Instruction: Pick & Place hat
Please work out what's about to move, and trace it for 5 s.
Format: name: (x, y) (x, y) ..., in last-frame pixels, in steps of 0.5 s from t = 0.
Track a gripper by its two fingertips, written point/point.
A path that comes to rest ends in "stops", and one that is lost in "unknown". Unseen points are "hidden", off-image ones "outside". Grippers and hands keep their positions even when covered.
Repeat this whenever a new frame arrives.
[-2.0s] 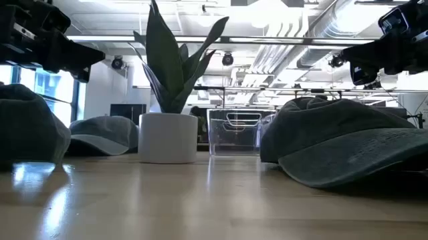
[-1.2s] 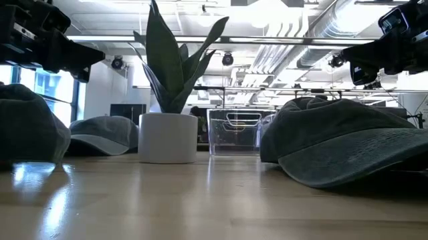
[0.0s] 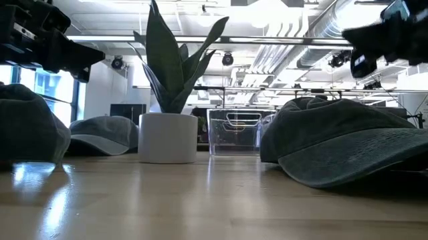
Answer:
dark green baseball cap: (348, 140) (348, 140) (348, 140) (348, 140) (344, 123) (338, 102) (337, 85) (349, 83) (362, 81) (369, 77) (358, 67)
robot's left gripper: (106, 56)/(106, 56) (106, 56)/(106, 56) (108, 28)/(108, 28) (142, 19)/(142, 19) outside outside outside outside (344, 16)/outside outside outside
robot's right gripper: (343, 31)/(342, 31) (351, 31)/(346, 37) (349, 81)/(335, 91) (344, 124)/(327, 129) (347, 57)/(344, 60) outside outside outside outside outside outside

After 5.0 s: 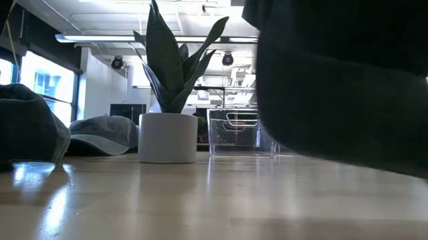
dark green baseball cap: (358, 67) (338, 59) (323, 64) (309, 69) (305, 73) (334, 71) (343, 75) (353, 79) (354, 68) (352, 54) (351, 40)
robot's right gripper: outside outside/(366, 44) outside outside (411, 25)/(410, 26) outside outside outside outside outside outside

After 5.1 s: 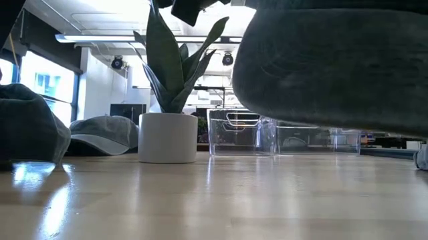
dark green baseball cap: (351, 37) (344, 53) (342, 60) (350, 67) (362, 73) (316, 63) (257, 58) (240, 68) (237, 90) (237, 102) (237, 112)
robot's left gripper: outside outside outside outside outside (268, 12)/(267, 12) (242, 35)/(242, 35) (228, 46)/(228, 46) (222, 66)/(222, 66) (225, 77)/(225, 77) (221, 93)/(220, 92)
robot's right gripper: outside outside outside outside outside (335, 7)/(334, 8) (267, 15)/(267, 15) (254, 53)/(254, 53) (254, 78)/(254, 78) (252, 87)/(252, 87) (253, 97)/(253, 97)

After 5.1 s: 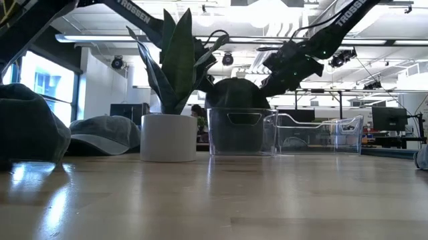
robot's left gripper: (221, 94)/(219, 93) (222, 94)/(220, 92) (224, 95)/(222, 94) (225, 90)/(223, 89) (219, 89)/(216, 89) (216, 92)/(216, 92) (214, 89)/(214, 88) (219, 93)/(216, 91) (225, 93)/(221, 92) (226, 91)/(222, 91) (213, 98)/(212, 100)
robot's right gripper: (254, 96)/(254, 96) (257, 88)/(253, 89) (259, 98)/(255, 99) (269, 93)/(269, 93) (269, 92)/(269, 92) (259, 89)/(257, 90) (259, 90)/(256, 93) (257, 92)/(253, 93) (262, 94)/(261, 95) (262, 92)/(260, 93) (271, 104)/(270, 105)

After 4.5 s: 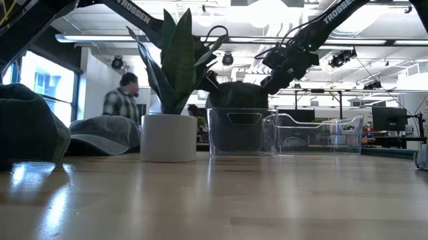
blue baseball cap: (424, 157) (424, 157) (424, 157) (424, 157) (424, 157) (424, 157) (424, 157) (424, 157) (424, 158) (421, 152) (399, 115)
robot's left gripper: (226, 91)/(222, 91) (211, 99)/(210, 102) (208, 75)/(207, 76) (196, 50)/(195, 47) (209, 35)/(209, 31) outside outside outside outside outside outside
robot's right gripper: (262, 91)/(260, 93) (272, 105)/(271, 105) (267, 92)/(268, 92) (261, 79)/(262, 79) (289, 43)/(288, 43) outside outside/(376, 5) outside outside outside outside

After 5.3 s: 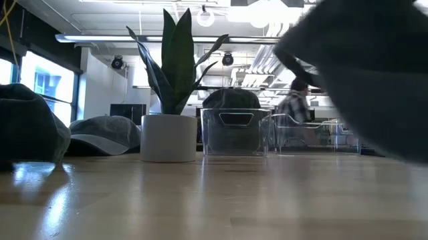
blue baseball cap: (374, 73) (351, 85) (363, 86) (374, 87) (369, 91) (366, 92) (367, 92) (367, 92) (369, 95) (377, 108) (385, 121)
robot's left gripper: outside outside (347, 39)/(359, 22) (346, 35)/(347, 27) (328, 41)/(328, 40) (330, 39)/(330, 39) (322, 46)/(322, 45) (324, 36)/(323, 36) (324, 38)/(323, 38) (332, 61)/(330, 58) (346, 40)/(336, 25)
robot's right gripper: outside outside/(365, 4) outside outside/(400, 2) outside/(394, 84) outside/(399, 80) outside outside outside/(418, 95) outside outside

